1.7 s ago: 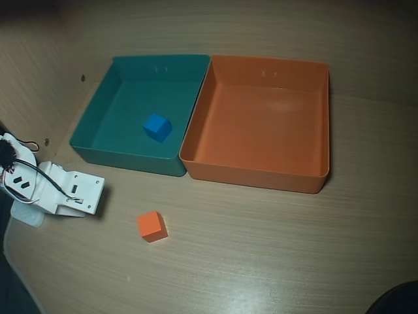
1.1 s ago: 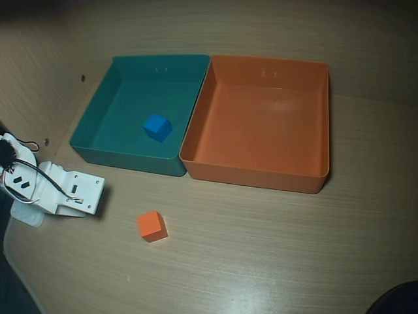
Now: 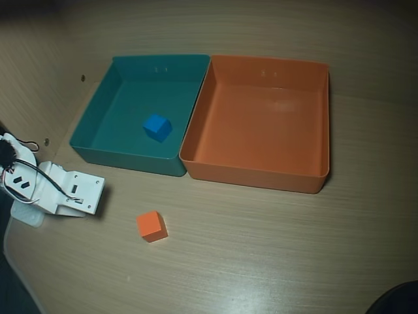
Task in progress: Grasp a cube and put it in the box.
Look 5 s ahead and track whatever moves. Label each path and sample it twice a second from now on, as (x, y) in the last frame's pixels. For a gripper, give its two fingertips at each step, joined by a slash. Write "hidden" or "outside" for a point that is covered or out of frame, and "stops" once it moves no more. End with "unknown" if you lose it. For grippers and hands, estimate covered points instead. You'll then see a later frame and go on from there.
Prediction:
gripper: (86, 218)/(86, 217) (86, 218)/(86, 217) (86, 218)/(86, 217) (86, 218)/(86, 217) (81, 208)/(81, 208) (72, 199)/(72, 199) (88, 182)/(88, 182) (106, 200)/(106, 200) (135, 210)/(135, 210) (149, 220)/(149, 220) (148, 232)/(148, 232)

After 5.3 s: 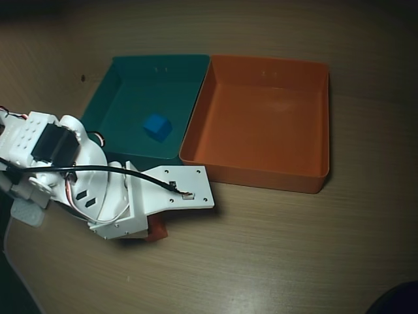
orange cube: (152, 226) (152, 226) (152, 226) (152, 226) hidden hidden hidden hidden hidden hidden (152, 185)
gripper: (148, 234)/(148, 234) (148, 234)/(148, 234) (149, 234)/(147, 198) (144, 235)/(143, 178) (160, 240)/(155, 185) (161, 248)/(157, 193) (162, 248)/(158, 200) (164, 250)/(162, 230) (164, 250)/(162, 230) (165, 241)/(165, 219) (165, 197)/(163, 177)

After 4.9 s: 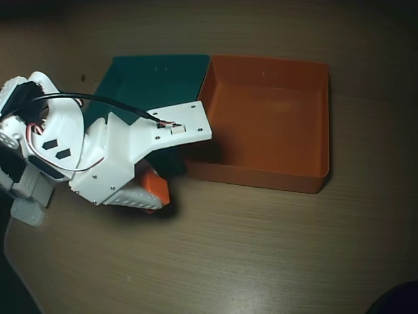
orange cube: (152, 192) (152, 159) (154, 143) (178, 112) (212, 118) (235, 125) (236, 126) (240, 137) stops
gripper: (165, 206)/(164, 185) (167, 171)/(164, 153) (171, 154)/(165, 139) (193, 123)/(187, 107) (235, 123)/(227, 109) (249, 129)/(241, 115) (249, 130)/(241, 116) (245, 130)/(223, 93) (244, 129)/(223, 92) (250, 132)/(239, 115) (248, 131)/(248, 131)

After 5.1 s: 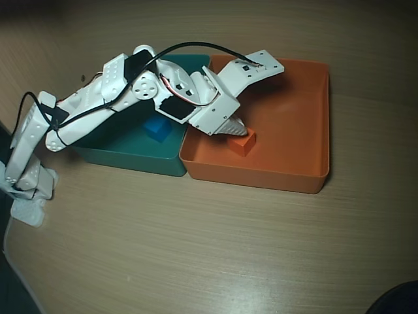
gripper: (248, 131)/(248, 131) (230, 140)/(230, 140) (144, 188)/(144, 188) (85, 214)/(85, 214) (84, 221)/(84, 220) (91, 225)/(91, 225) (85, 223)/(85, 223) stops

